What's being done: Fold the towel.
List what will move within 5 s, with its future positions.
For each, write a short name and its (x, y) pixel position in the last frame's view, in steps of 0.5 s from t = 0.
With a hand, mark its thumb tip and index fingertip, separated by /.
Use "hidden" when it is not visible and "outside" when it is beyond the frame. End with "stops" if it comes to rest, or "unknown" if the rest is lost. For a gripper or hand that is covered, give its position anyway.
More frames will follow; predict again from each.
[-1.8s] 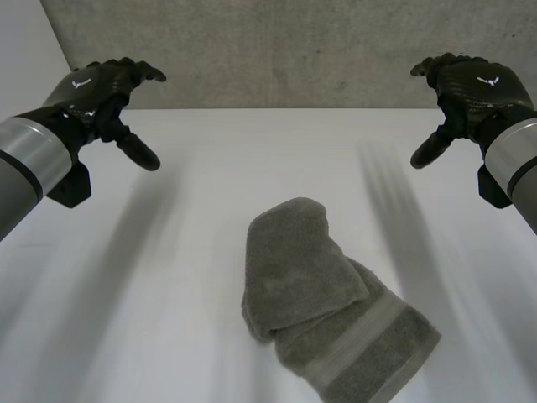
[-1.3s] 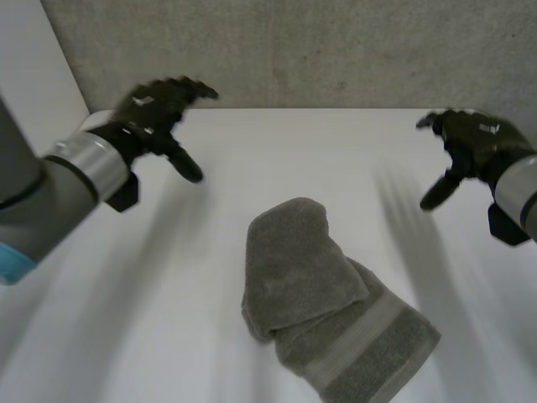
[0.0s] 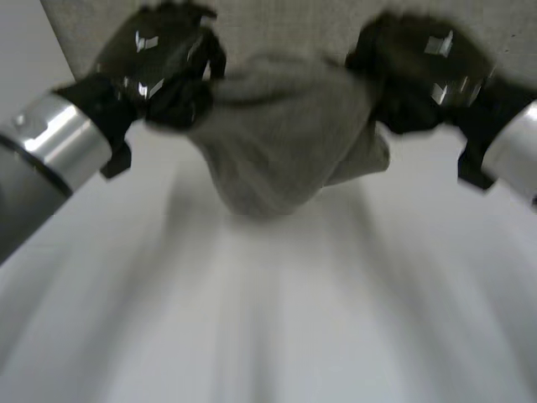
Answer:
gray towel: (284, 130) (292, 259) (293, 290) (291, 290) (267, 144) (255, 138) (257, 202) (258, 212) (256, 209) (258, 202) (265, 210)
left hand: (201, 101)/(217, 74) (199, 269)/(245, 205) (191, 304)/(229, 253) (182, 296)/(198, 275) outside (159, 194)/(169, 172) (159, 217)/(170, 198) (155, 237)/(168, 217) (149, 243)/(164, 218) (149, 237)/(157, 218) (132, 180)/(141, 161)
right hand: (372, 105)/(352, 74) (387, 255)/(339, 186) (377, 290)/(338, 233) (358, 290)/(341, 260) outside (348, 212)/(327, 186) (355, 251)/(332, 225) (366, 265)/(348, 242) (378, 244)/(369, 229) (409, 226)/(403, 215) (415, 187)/(405, 174)

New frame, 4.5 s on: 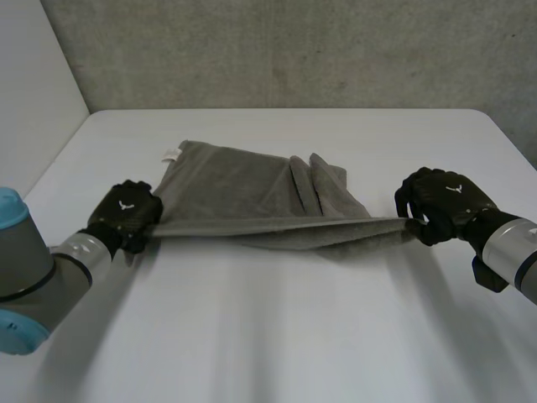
gray towel: (258, 202) (265, 210) (256, 147) (256, 127) (262, 159) (262, 184) (261, 204) (258, 204) (260, 207) (260, 208) (265, 209)
left hand: (149, 237)/(157, 218) (132, 180)/(141, 161) (114, 87)/(123, 68) (117, 91)/(125, 70) (123, 136)/(132, 116) (122, 156)/(130, 139) (123, 171)/(130, 157) (127, 177)/(133, 167) (126, 185)/(139, 147) (133, 213)/(150, 164) (140, 228)/(158, 178)
right hand: (409, 226)/(403, 215) (415, 187)/(405, 174) (415, 77)/(403, 63) (396, 89)/(384, 71) (383, 149)/(372, 130) (381, 164)/(370, 149) (375, 174)/(365, 164) (368, 169)/(358, 158) (377, 169)/(352, 121) (401, 232)/(376, 180) (420, 249)/(403, 216)

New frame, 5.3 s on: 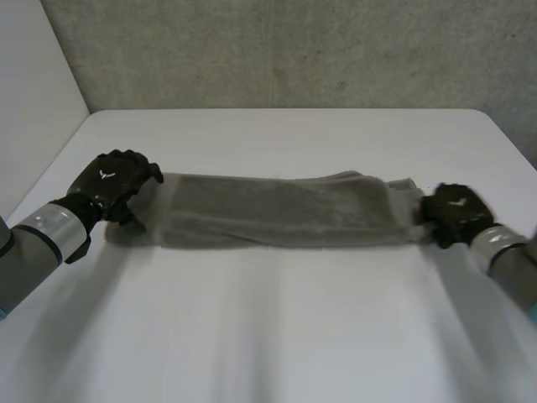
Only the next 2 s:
gray towel: (270, 211) (325, 225) (289, 232) (294, 233) (332, 243)
left hand: (143, 231)/(161, 181) (140, 230)/(160, 179) (167, 210)/(186, 154) (260, 239)/(284, 185) (219, 213)/(234, 157)
right hand: (430, 234)/(417, 218) (384, 149)/(368, 116) (315, 224)/(277, 175) (378, 271)/(351, 229) (420, 242)/(409, 217)

